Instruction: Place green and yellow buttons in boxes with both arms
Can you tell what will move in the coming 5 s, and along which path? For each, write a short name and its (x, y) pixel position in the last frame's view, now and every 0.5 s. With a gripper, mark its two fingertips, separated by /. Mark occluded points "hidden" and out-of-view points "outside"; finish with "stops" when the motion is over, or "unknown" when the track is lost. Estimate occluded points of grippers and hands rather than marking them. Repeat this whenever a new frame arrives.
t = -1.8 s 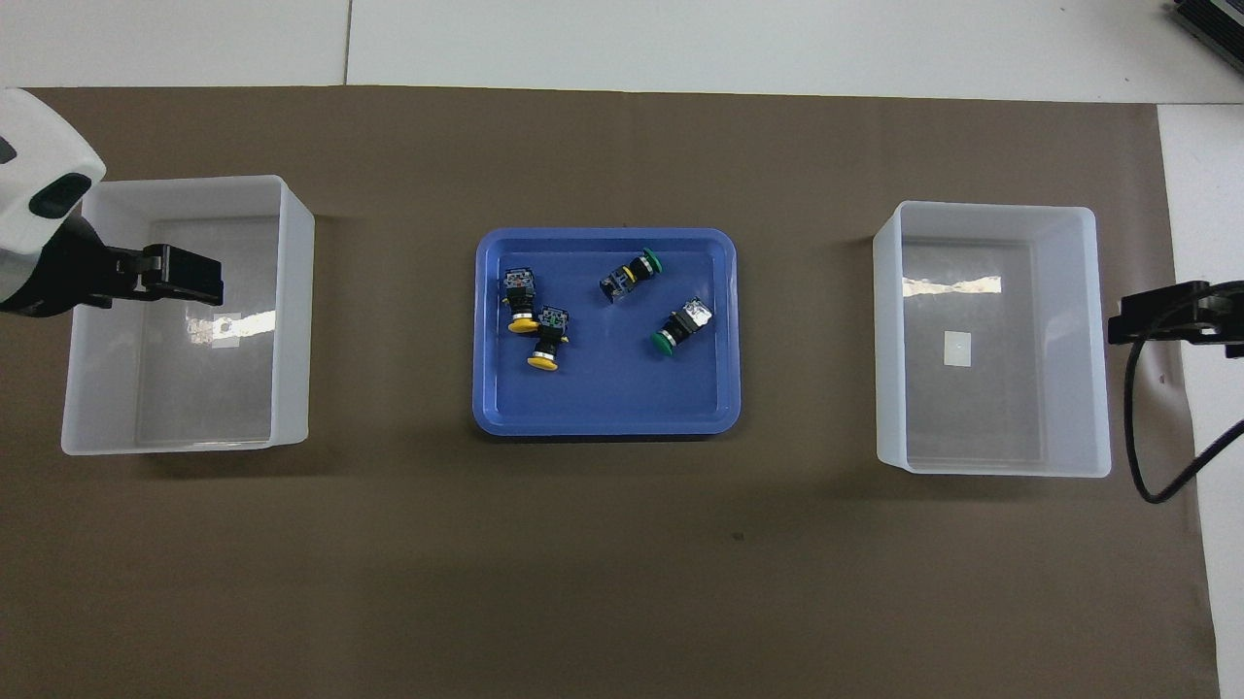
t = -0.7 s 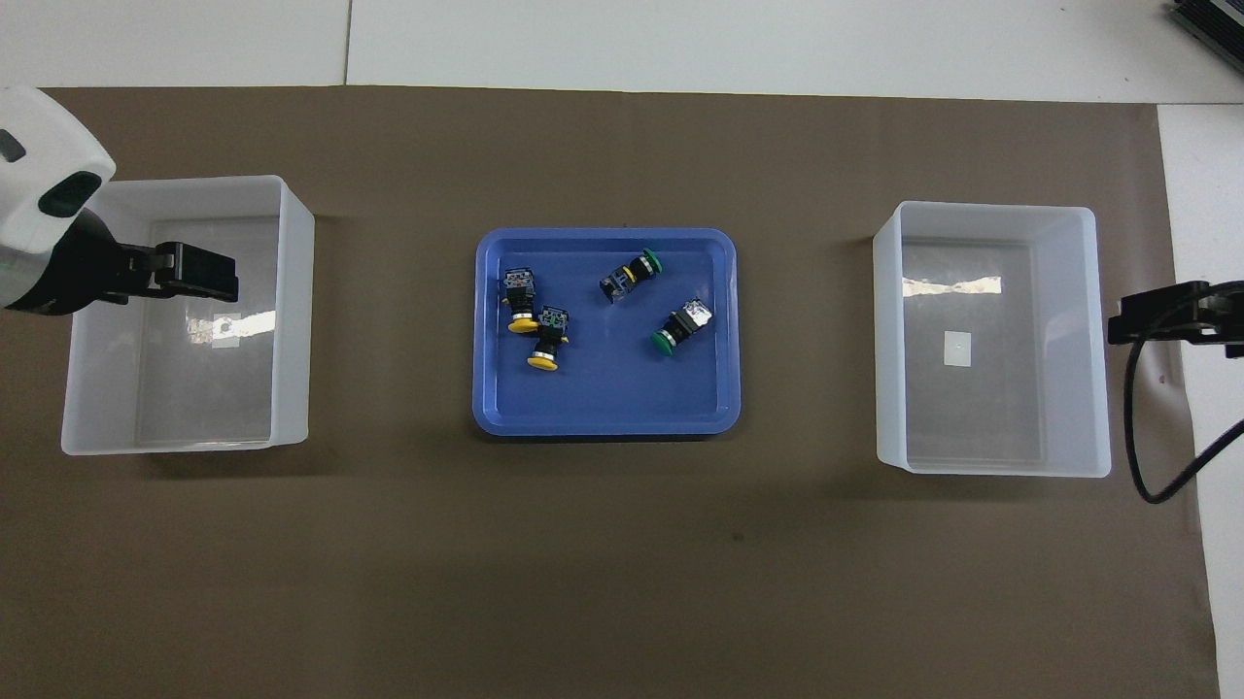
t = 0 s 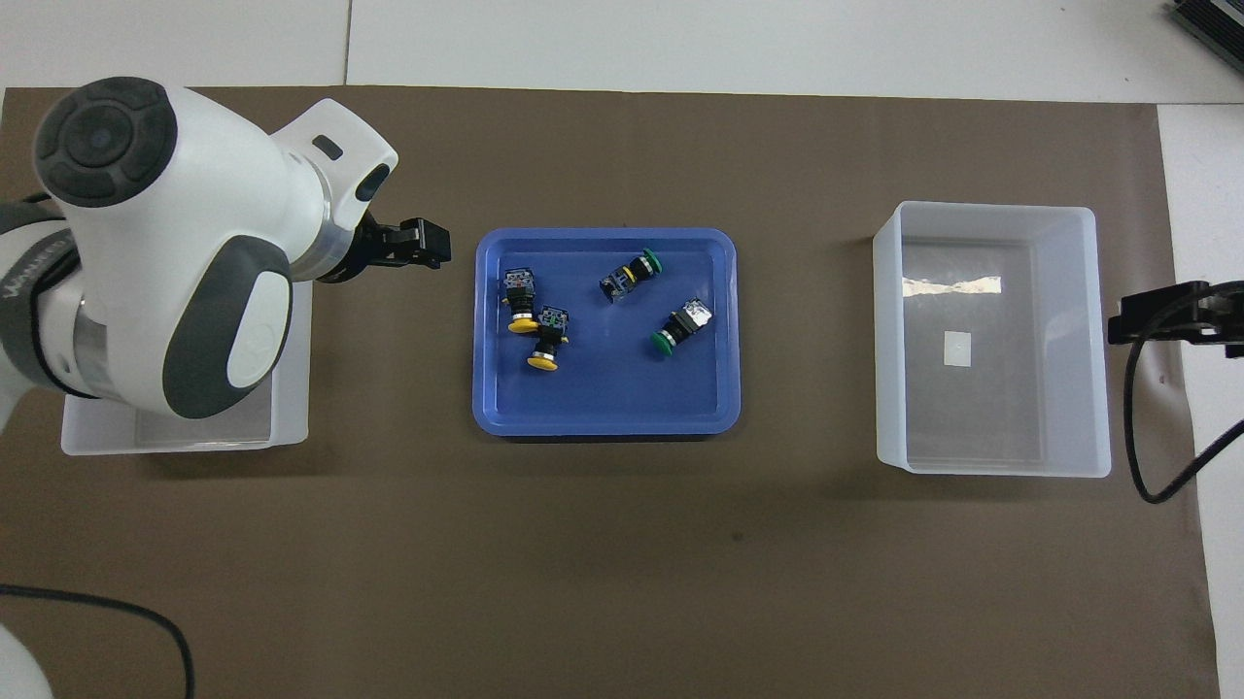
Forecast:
yellow push button: (519, 299) (519, 299) (519, 299) (519, 299) hidden hidden hidden hidden (469, 265) (314, 238) (162, 243)
robot's left gripper: (431, 255)/(347, 263) (529, 277)/(455, 283) (567, 299)/(499, 298) (565, 301)/(497, 299) (565, 301)/(499, 299) (560, 295)/(512, 295) (553, 294)/(520, 294) (551, 288)/(518, 289) (518, 250)/(482, 254) (331, 207)/(291, 215) (171, 217)/(130, 221)
robot's right gripper: (1229, 343)/(1119, 330) (1229, 343)/(1119, 330) (1229, 343)/(1119, 330) (1229, 343)/(1119, 330) (1229, 343)/(1119, 330) (1229, 343)/(1119, 330) (1229, 343)/(1119, 330) (1229, 343)/(1119, 330) (1229, 343)/(1119, 330) (1229, 343)/(1119, 331) (1087, 306)/(984, 296)

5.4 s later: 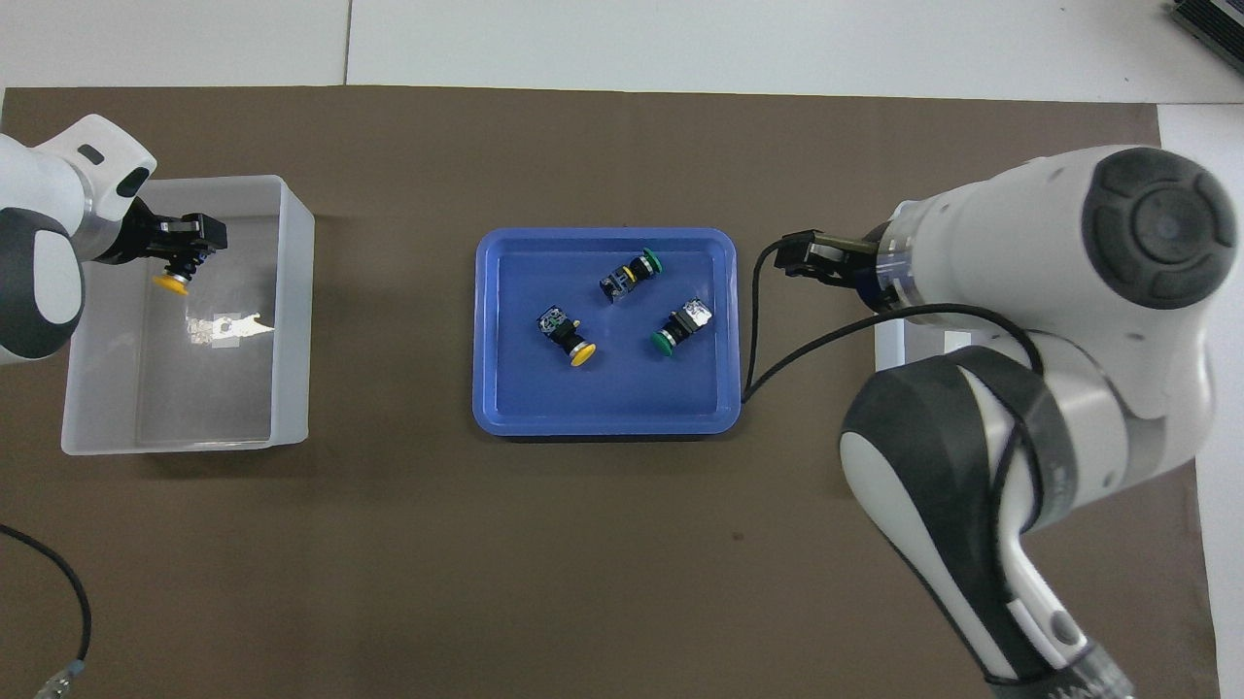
yellow push button: (181, 264) (201, 290) (215, 294) (221, 293) (223, 292) (224, 291) hidden hidden (224, 291) stops
green push button: (682, 326) (682, 326) (679, 325) (678, 323) (678, 322) (715, 305) (937, 287) (1037, 297) (1004, 330) (982, 346) (980, 349)
robot's left gripper: (206, 243)/(168, 247) (224, 273)/(189, 277) (237, 278)/(204, 283) (250, 273)/(195, 281) (215, 242)/(149, 251) (298, 226)/(226, 231) (449, 230)/(387, 256) (510, 257)/(467, 304) (555, 308)/(522, 355) (575, 313)/(545, 358) (586, 322)/(559, 361)
robot's right gripper: (880, 290)/(794, 265) (723, 310)/(657, 276) (705, 338)/(648, 302) (707, 343)/(653, 305) (695, 340)/(670, 323) (722, 320)/(695, 301) (956, 294)/(918, 281) (1077, 300)/(1040, 300) (1003, 335)/(972, 336) (1013, 343)/(955, 344) (1059, 291)/(980, 284)

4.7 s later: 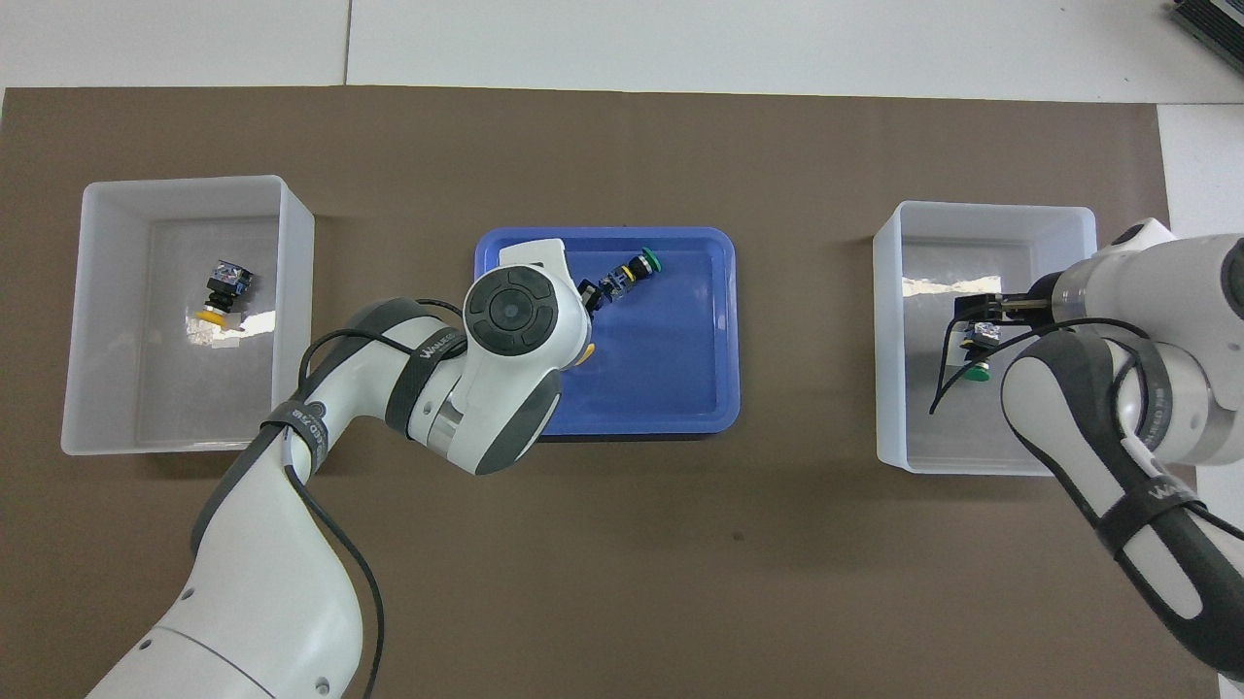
yellow push button: (566, 336) hidden hidden hidden hidden (349, 241) (253, 258) (158, 276) (165, 311) (160, 326) (172, 328)
robot's left gripper: (584, 318)/(555, 360) (583, 322)/(559, 356) (576, 332)/(563, 351) (574, 327)/(561, 346) (531, 268)/(516, 289) (364, 233)/(342, 252) (213, 240)/(184, 251) (155, 277)/(127, 282) (179, 317)/(153, 320) (170, 333)/(145, 336) (186, 334)/(162, 336)
robot's right gripper: (1033, 313)/(962, 310) (1111, 286)/(1023, 278) (1229, 321)/(1119, 312) (1236, 328)/(1125, 319) (1231, 330)/(1120, 320) (1025, 283)/(929, 259) (807, 275)/(733, 244) (690, 280)/(629, 246) (668, 278)/(608, 246) (671, 294)/(610, 267) (662, 297)/(603, 271)

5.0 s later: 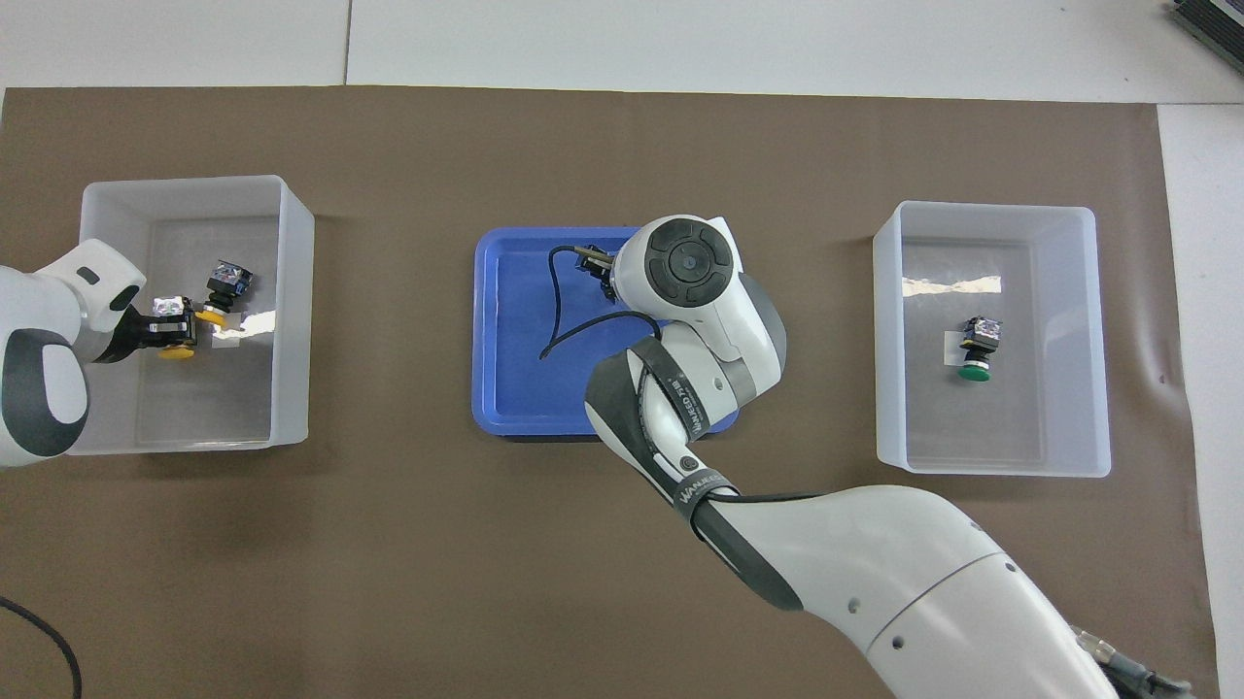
green push button: hidden hidden hidden hidden hidden (978, 285) (949, 322) (941, 338) stops
robot's left gripper: (186, 333)/(162, 336) (197, 321)/(151, 324) (185, 283)/(134, 283) (193, 273)/(135, 269) (144, 287)/(75, 283) (149, 320)/(37, 322) (174, 340)/(67, 341) (202, 330)/(96, 334) (195, 321)/(89, 325) (197, 310)/(94, 319) (185, 303)/(80, 312)
robot's right gripper: (662, 296)/(602, 270) (659, 293)/(599, 266) (662, 306)/(610, 284) (652, 293)/(630, 283) (766, 274)/(740, 261) (977, 297)/(950, 294) (973, 340)/(945, 341) (1026, 303)/(952, 300) (1169, 300)/(1070, 293) outside/(1163, 326) outside/(1154, 327)

